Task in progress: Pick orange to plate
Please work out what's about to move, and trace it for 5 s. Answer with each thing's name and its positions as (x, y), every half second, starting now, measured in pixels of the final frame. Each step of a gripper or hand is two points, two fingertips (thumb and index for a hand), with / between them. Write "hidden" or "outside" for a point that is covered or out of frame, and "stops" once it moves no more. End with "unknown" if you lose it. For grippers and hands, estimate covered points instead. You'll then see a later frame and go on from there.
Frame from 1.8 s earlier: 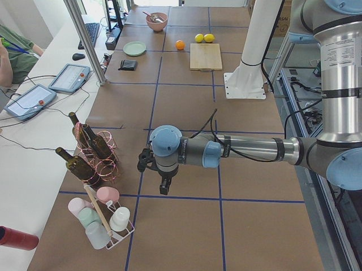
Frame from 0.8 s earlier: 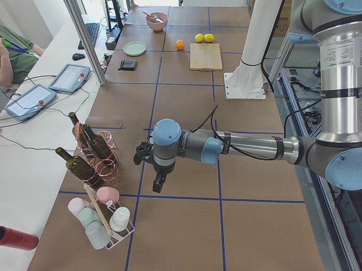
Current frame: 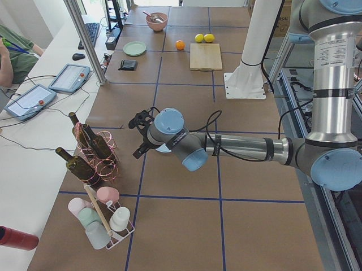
light blue plate: (165, 139) (165, 139) (165, 139) (165, 139) (165, 139) (166, 137) (167, 133) (168, 130) (170, 117) (171, 102) (172, 86)
robot's left gripper: (139, 154)/(154, 140) (152, 152)/(159, 139) (158, 155)/(161, 145) (162, 156)/(164, 147) (163, 156)/(164, 148) (163, 156)/(165, 148) (164, 155)/(165, 149) (165, 146)/(165, 146) (161, 123)/(161, 123) (166, 94)/(166, 94) (170, 92)/(170, 92)

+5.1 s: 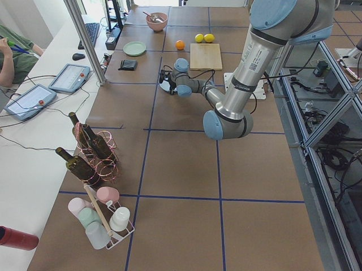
robot's left gripper: (170, 92)/(170, 92) (169, 94)/(171, 87) (160, 94)/(165, 83) (144, 113)/(150, 101) (136, 166)/(145, 150) (149, 195)/(157, 176) stops
robot's right gripper: (184, 6)/(181, 2) (183, 6)/(181, 2) (180, 6)/(177, 2) (173, 12)/(171, 8) (167, 21)/(165, 18) (164, 30)/(162, 25) (171, 43)/(169, 38) (176, 45)/(174, 40) (178, 48)/(176, 42) (179, 50)/(177, 44) (178, 51)/(176, 46)

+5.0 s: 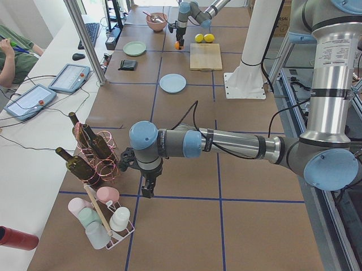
orange: (179, 45) (176, 55) (173, 66) (172, 74) (171, 81) stops
person's hand: (10, 41)/(9, 38) (11, 41)/(10, 39) (12, 41)/(11, 39) (13, 41)/(11, 39) (13, 41)/(11, 39) (14, 42)/(12, 39) (15, 43)/(12, 40) (15, 43)/(13, 40) stops
robot's left gripper: (151, 195)/(159, 175) (151, 195)/(159, 175) (151, 193)/(158, 173) (151, 192)/(158, 172) (151, 192)/(159, 173) (151, 193)/(159, 173) (154, 195)/(161, 175) (154, 194)/(161, 175) (157, 194)/(164, 174) (159, 189)/(165, 169) (161, 187)/(167, 167)
robot's right gripper: (178, 51)/(176, 46) (173, 57)/(171, 53) (171, 74)/(170, 68) (170, 86)/(169, 79) (170, 86)/(170, 78) (166, 76)/(166, 68) (153, 44)/(151, 38) (154, 16)/(151, 11) (171, 11)/(169, 5) (176, 9)/(174, 3) (179, 6)/(178, 2)

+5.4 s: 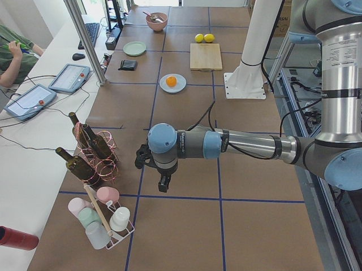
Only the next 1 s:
person's hand: (19, 44)/(16, 41) (11, 43)/(9, 40) (6, 42)/(4, 39)

